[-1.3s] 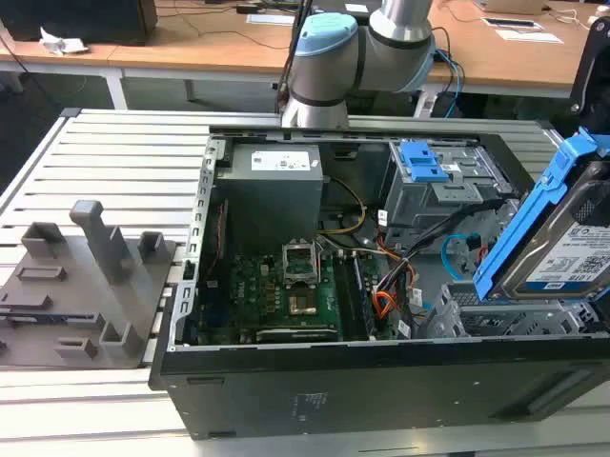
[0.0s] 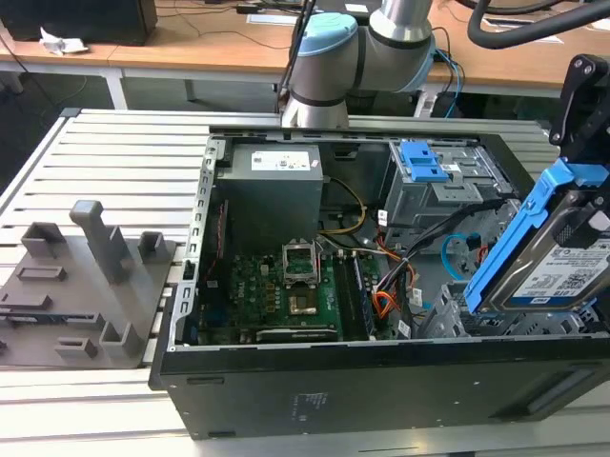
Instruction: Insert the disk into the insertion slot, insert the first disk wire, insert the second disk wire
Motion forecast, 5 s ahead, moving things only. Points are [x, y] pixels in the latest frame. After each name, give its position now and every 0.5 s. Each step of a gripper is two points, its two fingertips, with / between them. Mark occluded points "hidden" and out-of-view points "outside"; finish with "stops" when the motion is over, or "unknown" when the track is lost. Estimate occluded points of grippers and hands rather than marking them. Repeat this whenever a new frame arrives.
hard disk in blue caddy: [567, 241] [563, 236] [559, 231] [555, 226] [552, 222] [552, 222] [551, 223] [549, 226] [546, 229] [543, 233] [540, 237]
gripper: [552, 206]/[571, 232] [546, 214]/[564, 241] [539, 206]/[556, 232] [529, 193]/[545, 216] [533, 190]/[549, 213] [533, 190]/[549, 213] [532, 192]/[547, 215] [530, 194]/[545, 217] [528, 197]/[543, 220] [526, 201]/[540, 224] [523, 205]/[538, 228]

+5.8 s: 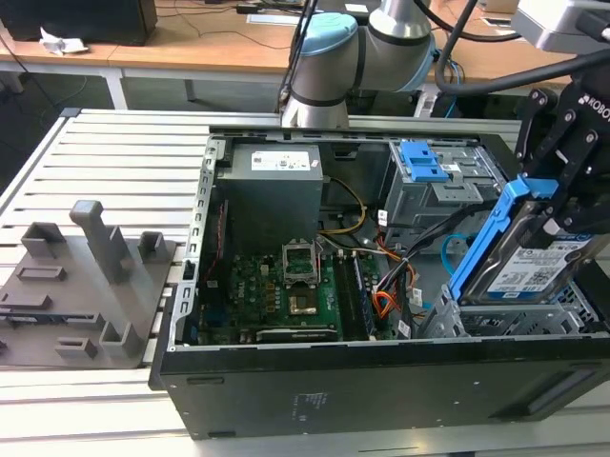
hard disk in blue caddy: [534, 246] [530, 251] [525, 257] [520, 263] [503, 292] [486, 321] stops
gripper: [517, 214]/[531, 237] [511, 222]/[524, 245] [508, 227]/[521, 250] [504, 232]/[517, 255] [502, 235]/[515, 258] [501, 232]/[517, 261] [503, 237]/[514, 256] [508, 246]/[508, 247] [510, 247]/[511, 248] [505, 254]/[506, 255] [508, 259]/[508, 259]

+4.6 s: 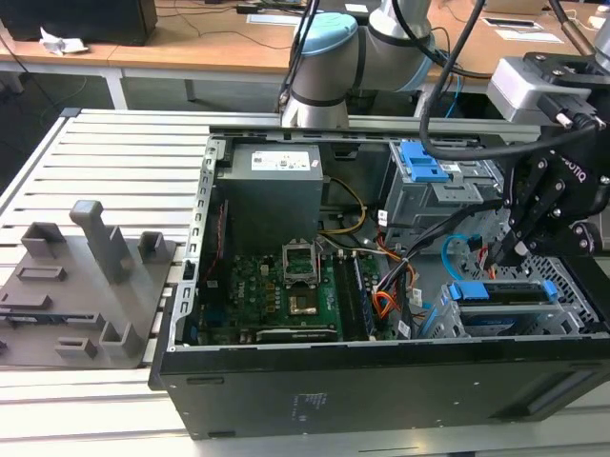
gripper: [505, 256]/[505, 256] [510, 259]/[510, 260] [512, 259]/[512, 260] [512, 259]/[512, 260] [512, 259]/[513, 260] [510, 256]/[515, 264] [507, 248]/[519, 270] [499, 234]/[510, 254] [489, 221]/[499, 240] [486, 222]/[496, 241] [485, 220]/[494, 239]

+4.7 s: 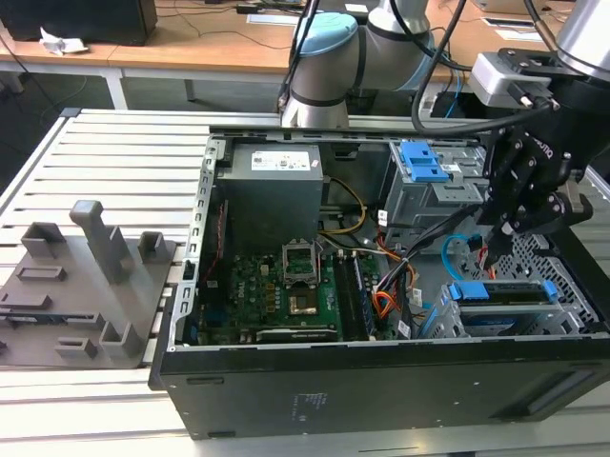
red and orange disk power wire: [486, 260] [486, 260] [486, 260] [486, 260] [486, 259] [486, 259] [488, 261] [493, 266] [496, 267] stops
gripper: [485, 220]/[495, 239] [487, 222]/[496, 240] [489, 225]/[497, 243] [489, 229]/[497, 247] [492, 236]/[494, 241] [492, 237]/[494, 240] [493, 238]/[495, 242] [499, 250]/[501, 254] [508, 263]/[510, 267] [516, 263]/[518, 267] [519, 265]/[521, 269]

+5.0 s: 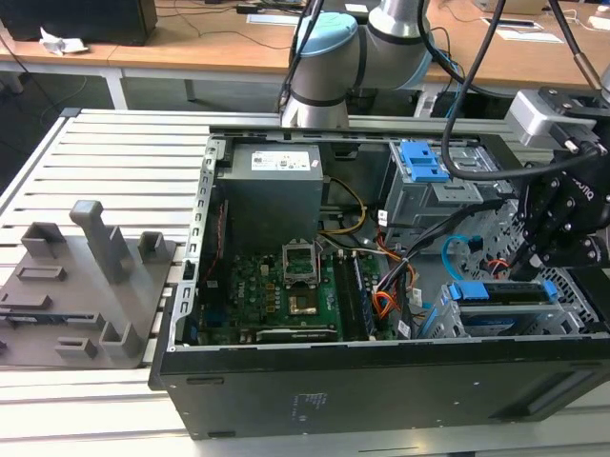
gripper: [519, 265]/[521, 269] [517, 262]/[522, 272] [516, 260]/[524, 274] [514, 262]/[521, 277] [516, 267]/[519, 272] [524, 267]/[527, 273] [524, 273]/[527, 278] stops

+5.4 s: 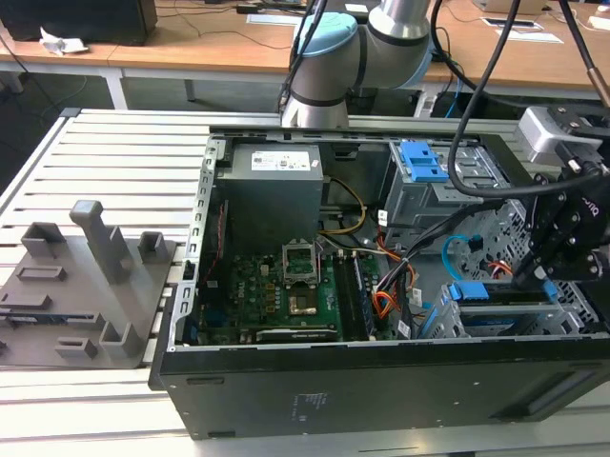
gripper: [524, 274]/[526, 279] [522, 273]/[525, 278] [522, 274]/[524, 279] [523, 274]/[525, 280] [524, 276]/[526, 282] [523, 276]/[526, 282] [524, 275]/[527, 281] [522, 278]/[525, 283] [521, 280]/[523, 285] [520, 279]/[523, 287] [528, 260]/[535, 277]

